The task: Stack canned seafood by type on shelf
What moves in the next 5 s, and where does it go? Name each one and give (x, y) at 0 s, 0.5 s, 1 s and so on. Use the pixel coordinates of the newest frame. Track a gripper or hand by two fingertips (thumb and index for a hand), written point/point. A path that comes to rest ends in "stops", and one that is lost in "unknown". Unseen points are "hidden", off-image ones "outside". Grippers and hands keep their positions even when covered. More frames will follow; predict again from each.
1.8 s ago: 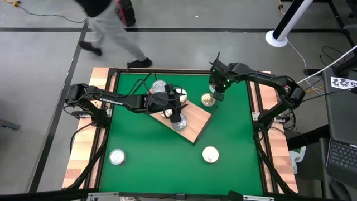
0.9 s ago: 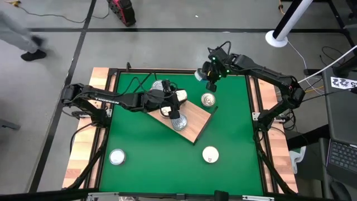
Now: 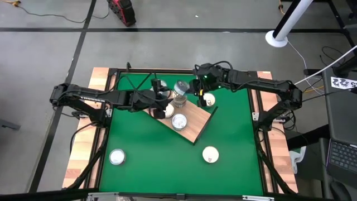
blue can with silver lid: (181, 88) (180, 92) (180, 92) (180, 92) (180, 92) (179, 92) (176, 89) (163, 87) (160, 88) stops
robot's left gripper: (172, 90)/(173, 99) (175, 93)/(174, 101) (179, 93)/(177, 101) (179, 92)/(177, 99) (179, 89)/(177, 96) (179, 92)/(178, 97) (174, 88)/(172, 93) (161, 86)/(160, 90) (156, 85)/(155, 90) stops

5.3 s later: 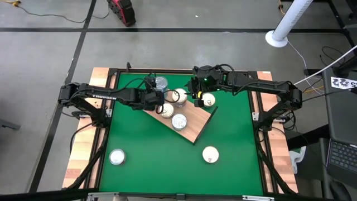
can with gold pull-tab lid: (208, 100) (208, 100) (208, 100) (208, 100) (208, 100) (208, 98) (208, 97) (209, 99) (211, 101) (213, 100) (216, 100)
robot's left gripper: (156, 84)/(155, 92) (157, 86)/(157, 94) (161, 91)/(162, 98) stops
robot's right gripper: (185, 93)/(184, 87) (189, 92)/(188, 85) (210, 94)/(209, 88) (215, 93)/(215, 87) (213, 97)/(214, 92) (213, 97)/(214, 92) (213, 93)/(215, 88) (214, 100)/(216, 95) (214, 99)/(215, 95) (217, 99)/(218, 94) (221, 95)/(221, 94)

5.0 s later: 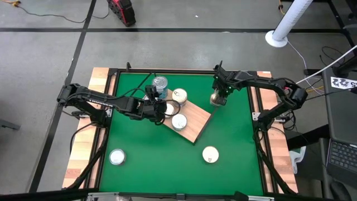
human hand: outside outside outside outside outside outside (241, 200)/(243, 189) (235, 200)/(237, 191) (230, 200)/(232, 192) stops
robot's right gripper: (221, 95)/(221, 94) (222, 94)/(222, 94) (222, 93)/(222, 93) (229, 92)/(229, 92) (226, 80)/(226, 80) (227, 79)/(228, 75) (226, 84)/(224, 75) (217, 90)/(213, 81) (217, 94)/(213, 85) (215, 95)/(211, 86) (216, 97)/(212, 88)

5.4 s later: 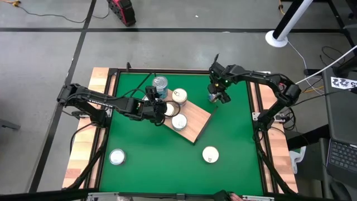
can with gold pull-tab lid: (213, 95) (214, 96) (211, 92) (208, 87) (198, 83) (188, 88) (184, 92) (181, 94) stops
robot's left gripper: (162, 95)/(163, 102) (162, 95)/(163, 102) (162, 95)/(163, 102) (163, 94)/(165, 102) (165, 94)/(166, 101) (166, 94)/(167, 101) (169, 93)/(171, 100) (170, 95)/(172, 102) (175, 89)/(177, 96) (175, 85)/(178, 93) (175, 85)/(178, 93)
robot's right gripper: (215, 98)/(211, 90) (216, 100)/(212, 92) (217, 97)/(215, 92) (210, 91)/(210, 86) (200, 85)/(201, 81) (188, 89)/(189, 87) (182, 96)/(183, 93) (180, 97)/(181, 94) (180, 98)/(181, 95) (179, 96)/(182, 92) (179, 95)/(182, 92)

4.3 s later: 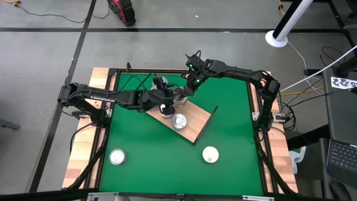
robot's left gripper: (175, 86)/(178, 93) (175, 85)/(178, 93) (175, 85)/(178, 92) (176, 85)/(178, 92) (176, 85)/(178, 92) (176, 86)/(179, 93) (176, 86)/(179, 93) (176, 86)/(178, 93) (176, 86)/(179, 94) (174, 79)/(178, 86) (182, 80)/(186, 86)

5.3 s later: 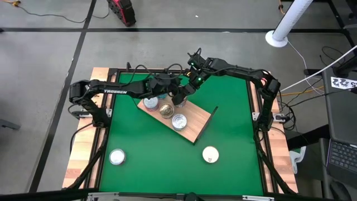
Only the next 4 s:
robot's left gripper: (183, 80)/(186, 86) (182, 81)/(185, 87) (179, 83)/(182, 90) (179, 84)/(182, 90) (179, 80)/(182, 87) (174, 91)/(176, 99) (174, 125)/(174, 134) (191, 154)/(190, 163) (197, 155)/(196, 164)
robot's right gripper: (181, 96)/(184, 93) (182, 95)/(184, 92) (182, 95)/(185, 91) (184, 92)/(188, 87) (191, 83)/(194, 75) (204, 93)/(206, 84) (218, 123)/(218, 112) (222, 153)/(221, 142) (222, 151)/(221, 140)

